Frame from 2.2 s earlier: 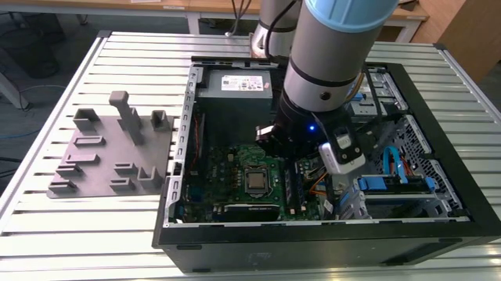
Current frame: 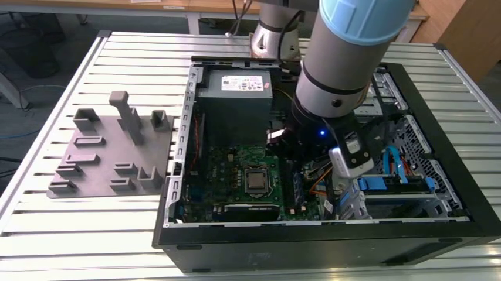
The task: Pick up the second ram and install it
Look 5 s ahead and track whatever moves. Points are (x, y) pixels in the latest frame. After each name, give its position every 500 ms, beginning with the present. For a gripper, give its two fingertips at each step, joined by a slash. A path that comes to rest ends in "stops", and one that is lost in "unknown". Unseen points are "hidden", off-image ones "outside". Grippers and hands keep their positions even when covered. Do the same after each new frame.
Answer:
gripper: (296, 169)/(294, 169) (297, 169)/(295, 169) (299, 170)/(297, 170) (300, 170)/(298, 170) (302, 170)/(300, 170) (303, 170)/(301, 170) (305, 170)/(303, 170) stops

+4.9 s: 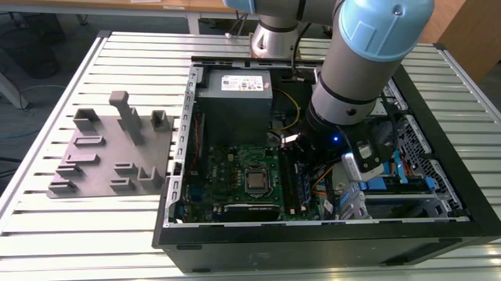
RAM stick: (302, 178) (302, 178) (301, 178) (300, 177) (300, 176) (298, 176) (295, 176) (292, 177) stops
gripper: (307, 172)/(305, 171) (307, 172)/(305, 172) (305, 172)/(303, 171) (305, 170)/(303, 170) (306, 167)/(304, 167) (303, 168)/(301, 168) (296, 169)/(294, 168) (293, 168)/(291, 168) (293, 169)/(291, 169) (293, 170)/(291, 170) (293, 173)/(291, 173)

